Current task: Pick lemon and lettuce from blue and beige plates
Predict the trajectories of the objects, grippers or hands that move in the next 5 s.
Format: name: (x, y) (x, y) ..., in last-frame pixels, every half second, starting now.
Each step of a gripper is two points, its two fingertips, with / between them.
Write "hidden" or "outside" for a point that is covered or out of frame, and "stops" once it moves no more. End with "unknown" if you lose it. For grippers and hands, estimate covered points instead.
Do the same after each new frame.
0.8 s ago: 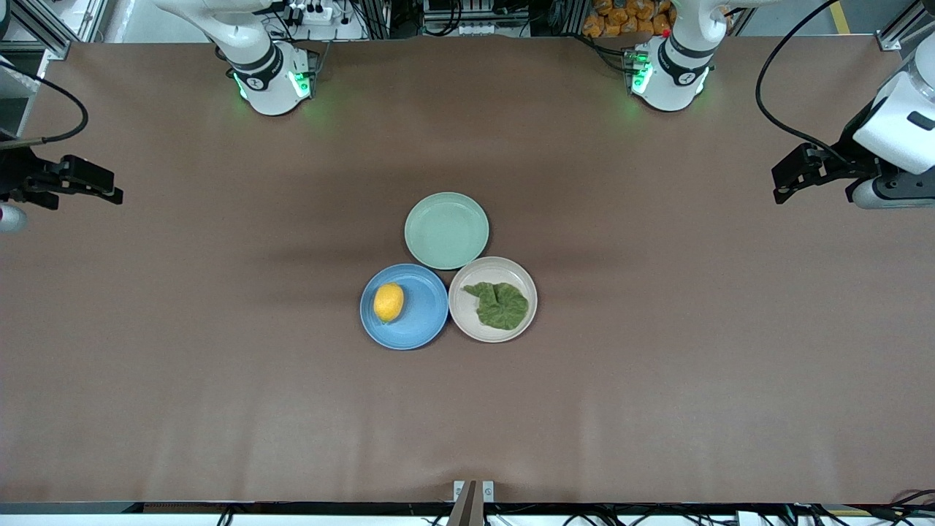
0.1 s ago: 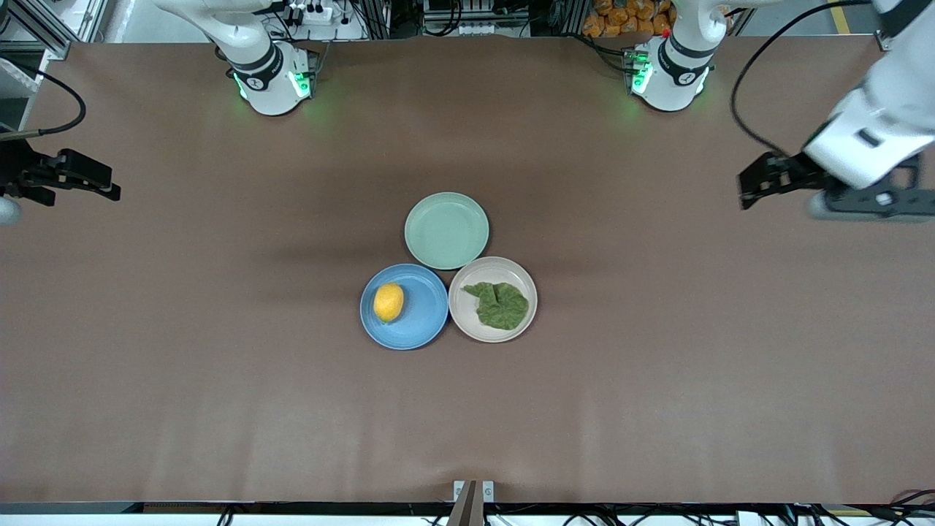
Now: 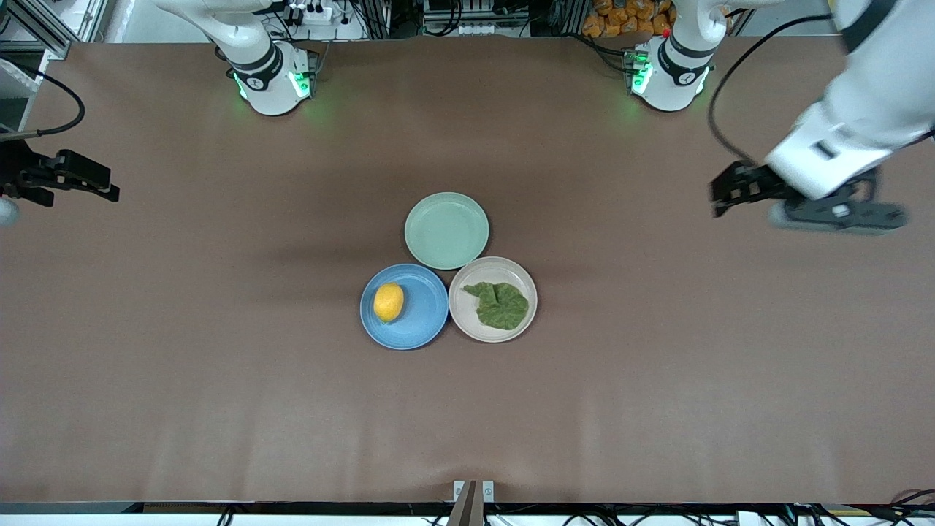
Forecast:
yellow lemon: (389, 302) (389, 302) (389, 302) (389, 302) (389, 302) (389, 302) (389, 302) (389, 303) (374, 304) (303, 302) (253, 302)
green lettuce leaf: (498, 304) (498, 304) (498, 304) (497, 304) (496, 305) (494, 305) (494, 305) (507, 305) hidden (663, 318) (647, 320)
robot's left gripper: (716, 213)/(779, 218) (559, 257)/(611, 267) (477, 288)/(519, 299) (468, 292)/(505, 304) (471, 298)/(502, 308) (475, 303)/(490, 306) (477, 304)/(479, 305) (526, 313)/(528, 313) (643, 331)/(645, 331) (655, 330)/(669, 326) (673, 337)/(716, 326)
robot's right gripper: (56, 201)/(116, 196) (51, 213)/(111, 209) (61, 220)/(121, 216) (165, 269)/(215, 270) (283, 303)/(325, 308) (346, 301)/(385, 309) (369, 300)/(406, 308) (376, 298)/(407, 305) (375, 305)/(400, 311) (275, 301)/(301, 306) (244, 299)/(267, 303)

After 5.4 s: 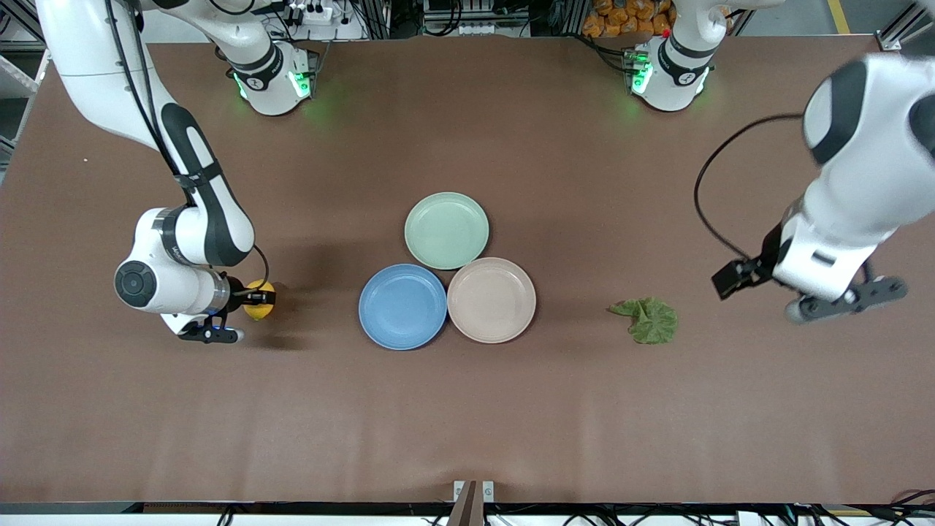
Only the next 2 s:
robot's left gripper: (721, 297)/(774, 283) (748, 252)/(811, 246) (791, 235)/(856, 228) stops
robot's right gripper: (248, 298)/(272, 300) (237, 293)/(273, 295) (153, 284)/(198, 285) (53, 231)/(112, 225) (54, 219)/(115, 214)

